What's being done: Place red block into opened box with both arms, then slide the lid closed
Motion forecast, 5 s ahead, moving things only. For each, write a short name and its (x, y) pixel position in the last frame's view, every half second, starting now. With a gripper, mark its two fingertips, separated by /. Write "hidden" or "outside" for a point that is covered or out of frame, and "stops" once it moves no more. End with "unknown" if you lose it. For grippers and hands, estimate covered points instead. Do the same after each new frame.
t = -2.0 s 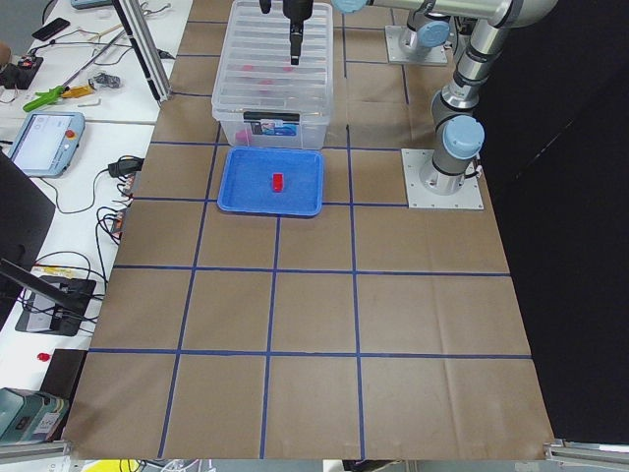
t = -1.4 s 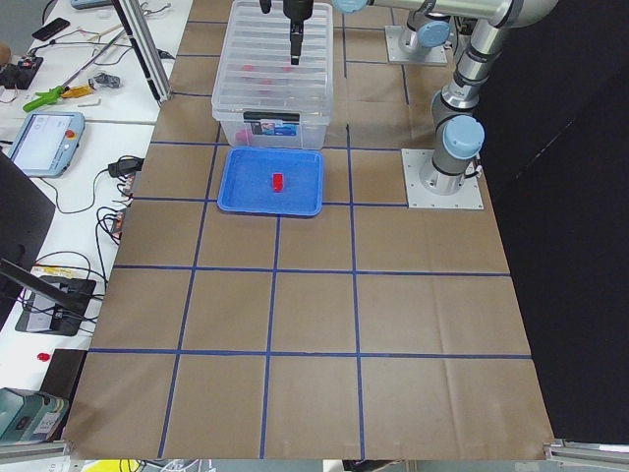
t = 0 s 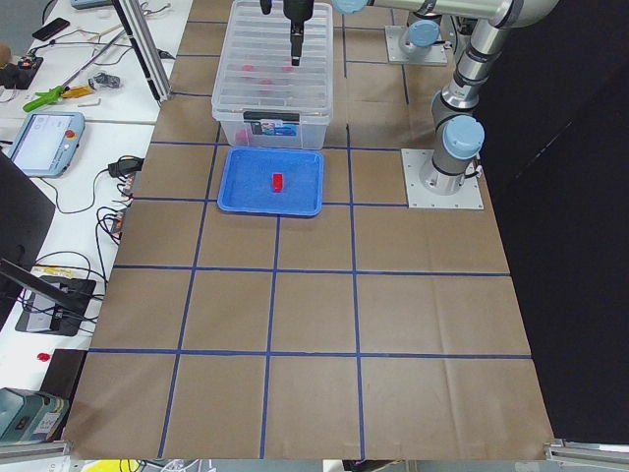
clear ribbed box lid: (277, 53) (277, 52) (277, 51) (278, 46) (278, 41) (279, 32) (280, 23) (280, 20) (281, 17) stops
robot's right gripper: outside (297, 4)/outside (297, 9)/outside (296, 8)/outside (295, 2)/outside outside outside outside outside outside outside

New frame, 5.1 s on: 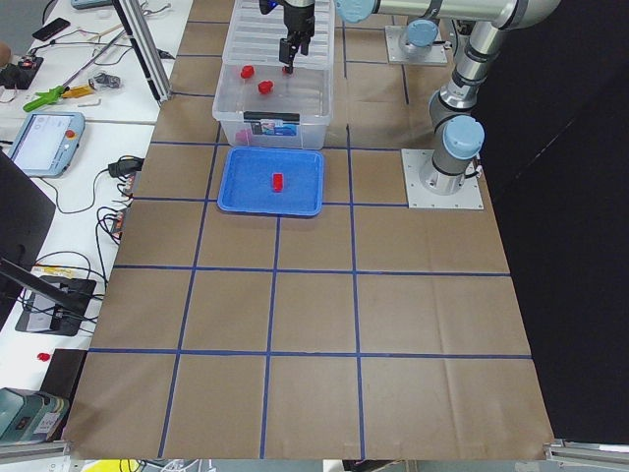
red block: (277, 182) (277, 182) (277, 182) (277, 182) (277, 182) (277, 182) (277, 182) (278, 149) (279, 112) (279, 101) (278, 95)
robot's left gripper: (289, 74)/(304, 58) (282, 99)/(306, 87) (273, 131)/(301, 131) (272, 160)/(298, 160) (272, 172)/(297, 172) (268, 179)/(293, 179) (273, 182)/(284, 182) (272, 166)/(283, 166) (274, 115)/(285, 115) (277, 89)/(287, 88) (274, 104)/(284, 104)

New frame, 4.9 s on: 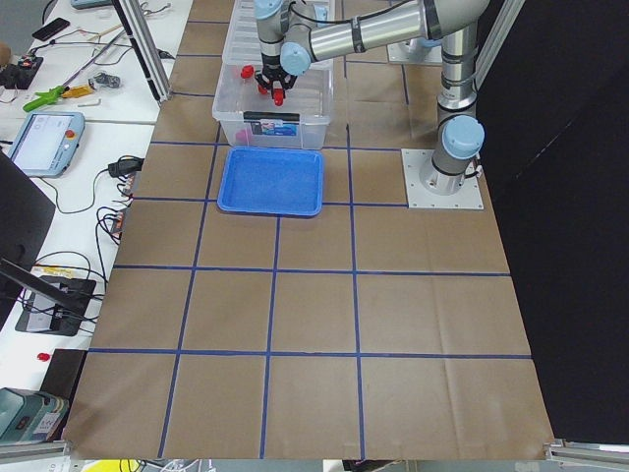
robot's left gripper: (275, 99)/(284, 99) (275, 121)/(284, 121) (271, 115)/(292, 114) (278, 85)/(303, 81) (290, 65)/(316, 58) (288, 63)/(310, 51) (284, 61)/(291, 44) (300, 59)/(296, 41) stops

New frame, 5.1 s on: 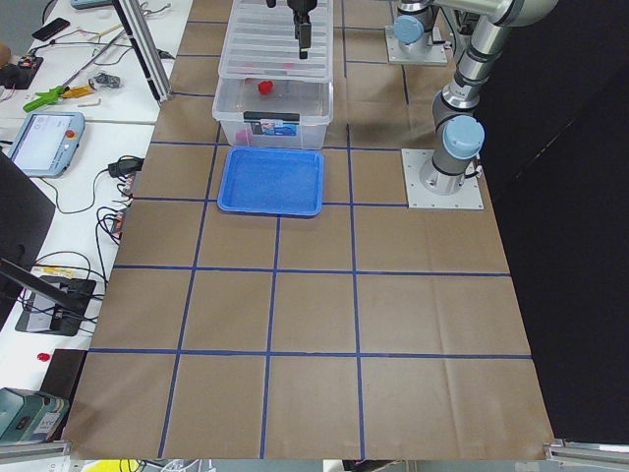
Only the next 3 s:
clear ribbed box lid: (279, 27) (279, 33) (278, 39) (278, 46) (278, 51) stops
robot's right gripper: outside outside outside (301, 4)/outside (301, 8)/outside (296, 0)/outside outside

